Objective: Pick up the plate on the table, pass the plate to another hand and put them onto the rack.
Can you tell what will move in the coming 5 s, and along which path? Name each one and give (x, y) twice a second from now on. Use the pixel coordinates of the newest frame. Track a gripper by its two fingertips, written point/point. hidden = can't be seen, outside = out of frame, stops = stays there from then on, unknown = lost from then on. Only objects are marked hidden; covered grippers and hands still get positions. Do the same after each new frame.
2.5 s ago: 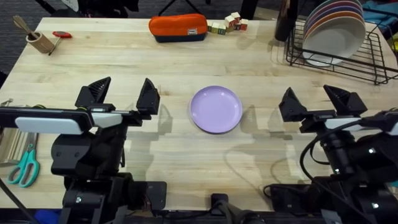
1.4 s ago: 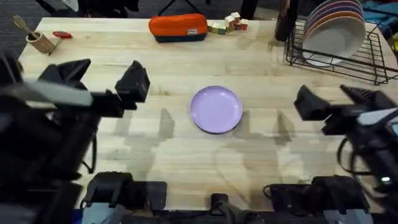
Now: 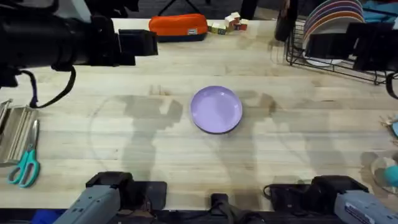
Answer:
purple plate: (216, 110) (216, 110) (216, 110) (216, 110) (216, 110) (216, 110) (220, 99) (224, 89) (228, 79) (233, 58) (238, 38)
robot's left gripper: (108, 45)/(147, 45) (137, 59)/(171, 54) (164, 73)/(196, 71) (172, 83)/(201, 85) (176, 97)/(202, 99) (178, 97)/(203, 100) (196, 98)/(196, 98) (203, 83)/(203, 83) (208, 64)/(208, 64) (209, 25)/(209, 25) (215, 8)/(215, 8)
robot's right gripper: (311, 44)/(349, 46) (311, 43)/(349, 45) (311, 43)/(350, 45) (311, 43)/(350, 44) (311, 43)/(350, 44) (311, 43)/(350, 43) (311, 42)/(351, 42) (304, 32)/(340, 32) (302, 33)/(337, 33) (296, 37)/(329, 37) (297, 33)/(327, 41)

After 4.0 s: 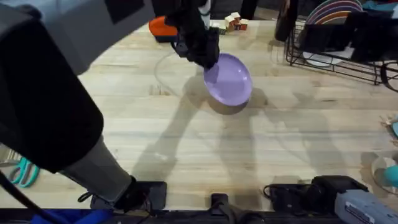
purple plate: (228, 79) (233, 58) (238, 38) (240, 34) (240, 34) (239, 35) (240, 37) (241, 40) (251, 42) (296, 34) (340, 21)
robot's left gripper: (208, 64)/(208, 64) (209, 25)/(209, 25) (215, 8)/(215, 8) (215, 9)/(215, 9) (215, 8)/(215, 8) (215, 9)/(215, 9) (214, 9)/(215, 9) (199, 10)/(233, 7) (196, 9)/(230, 6) (192, 8)/(227, 5) (191, 8)/(227, 4)
robot's right gripper: (302, 33)/(337, 33) (296, 37)/(329, 37) (297, 33)/(327, 41) (295, 6)/(316, 28) (266, 25)/(286, 44) (265, 34)/(273, 42) (267, 38)/(267, 38) (269, 38)/(269, 38) (282, 34)/(282, 34) (330, 20)/(330, 20) outside

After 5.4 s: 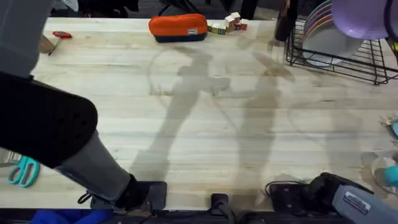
purple plate: (367, 5) (382, 0) hidden (374, 0) (364, 9) (356, 18) (348, 27) (339, 39) (333, 48) stops
robot's right gripper: outside outside outside outside outside outside outside (355, 12)/(355, 12) (341, 25)/(341, 25) (338, 30)/(340, 24) (338, 31)/(341, 23)

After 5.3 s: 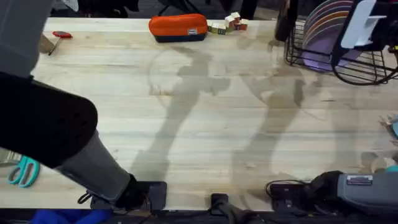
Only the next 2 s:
robot's left gripper: (191, 9)/(227, 5) (191, 9)/(227, 5) (190, 9)/(227, 5) outside (158, 3)/(194, 3)
robot's right gripper: (341, 28)/(344, 19) (351, 17)/(356, 8) (344, 30)/outside (339, 18)/outside (333, 20)/(371, 14)

